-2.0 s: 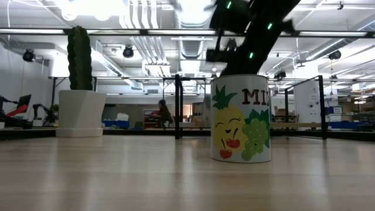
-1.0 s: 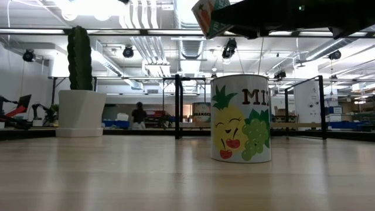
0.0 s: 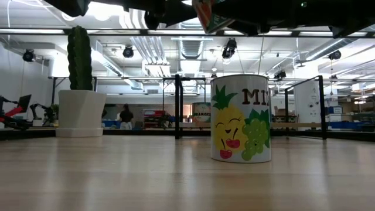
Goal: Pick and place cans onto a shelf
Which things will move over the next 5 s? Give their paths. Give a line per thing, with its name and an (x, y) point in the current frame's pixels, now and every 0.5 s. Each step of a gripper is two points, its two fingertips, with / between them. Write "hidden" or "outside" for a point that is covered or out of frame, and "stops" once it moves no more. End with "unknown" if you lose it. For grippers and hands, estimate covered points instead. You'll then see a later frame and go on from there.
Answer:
teal sliced carrots can: (213, 12) (214, 10) (204, 10) (179, 22) (166, 36) (168, 28) (172, 16) (173, 12) (179, 24) (187, 39) (195, 54)
robot's left gripper: (203, 11)/outside (207, 6)/outside (204, 3)/outside (172, 20)/(176, 15) (166, 32)/(170, 29) (164, 25)/(167, 19) (173, 5)/outside (173, 6)/outside outside outside outside
robot's right gripper: (212, 12)/(212, 19) (212, 7)/(211, 17) (212, 12)/(213, 23) (220, 16)/(219, 27) (205, 31)/(200, 35) (192, 29)/(186, 31) (185, 17)/(178, 28) (183, 18)/(177, 26) (185, 19)/(178, 28) (201, 26)/(200, 29) (198, 56)/(201, 57)

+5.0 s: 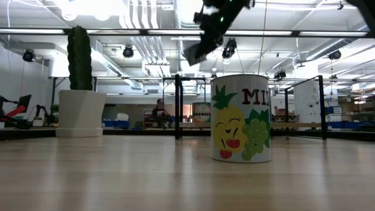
teal sliced carrots can: (195, 54) (196, 76) (196, 97) (195, 106) (194, 108) (197, 110) (199, 112) (200, 113) (200, 113) (199, 113) hidden
robot's right gripper: (198, 56)/(201, 57) (203, 87)/(204, 88) (202, 101)/(204, 102) (201, 105)/(202, 106) (200, 107)/(202, 107) (202, 110)/(203, 110) (203, 102)/(205, 103) (201, 101)/(202, 101) (201, 108)/(201, 108) (201, 110)/(201, 110) (201, 99)/(201, 99)

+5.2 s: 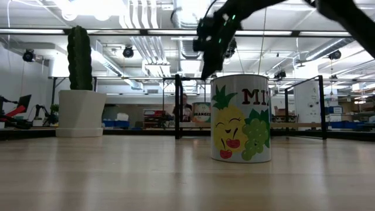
robot's right gripper: (204, 80)/(204, 80) (210, 20)/(210, 20) (248, 11)/(248, 11) (260, 40)/(260, 40) outside outside outside outside outside outside outside

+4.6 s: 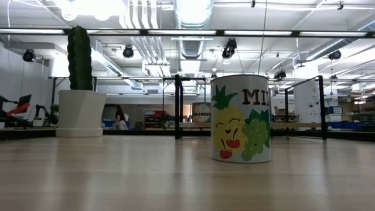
green oranges can: hidden hidden (153, 79) (164, 104) (167, 115) (167, 117) (167, 117) (168, 117) (168, 117) (169, 115) (170, 113)
robot's left gripper: outside (41, 29)/(49, 3) (133, 65)/(144, 58) (161, 89)/(164, 89) (171, 92)/(161, 95) (172, 79)/(162, 80) (160, 54)/(146, 56) (156, 102)/(156, 103) (158, 106)/(158, 106) (149, 111)/(149, 111) (149, 110)/(149, 110)
robot's right gripper: outside outside outside outside outside outside (257, 9)/(257, 9) (213, 79)/(213, 79) (188, 98)/(188, 98) (186, 93)/(186, 93) (187, 91)/(187, 91)

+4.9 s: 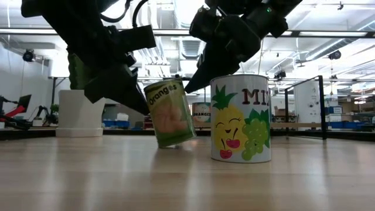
green oranges can: (170, 113) (170, 115) (171, 116) (171, 117) (171, 117) (171, 117) (179, 107) (200, 82) (221, 56) (229, 54) (228, 67)
robot's left gripper: (149, 110)/(149, 110) (149, 110)/(149, 110) (140, 84)/(140, 84) (136, 6)/(136, 6) (134, 1)/(134, 1) (134, 3)/(134, 3) (134, 3)/(134, 3) (134, 3)/(134, 3) (136, 1)/(136, 1) stops
robot's right gripper: (188, 91)/(188, 91) (196, 100)/(196, 100) (201, 63)/(201, 63) (190, 53)/(189, 58) (183, 54)/(183, 65) (177, 77)/(177, 83) (177, 98)/(177, 100) (178, 89)/(178, 92) (218, 28)/(217, 36) (241, 53)/(245, 55) (233, 75)/(236, 76)

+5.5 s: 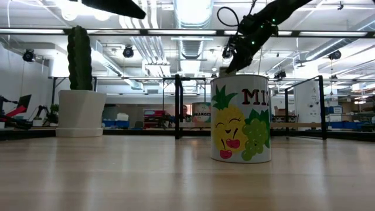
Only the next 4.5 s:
green oranges can: (227, 80) (237, 81) hidden hidden hidden hidden hidden hidden hidden hidden
robot's left gripper: (144, 16)/(144, 16) (154, 22)/(154, 22) (154, 25)/(154, 25) stops
robot's right gripper: (228, 72)/(230, 73) (238, 69)/(239, 72) (246, 75)/(248, 79) (246, 80)/(248, 84) (238, 85)/(240, 88) (234, 88)/(235, 90) (235, 94)/(236, 96) (235, 94)/(236, 96) (239, 83)/(242, 85) (250, 92)/(250, 92)

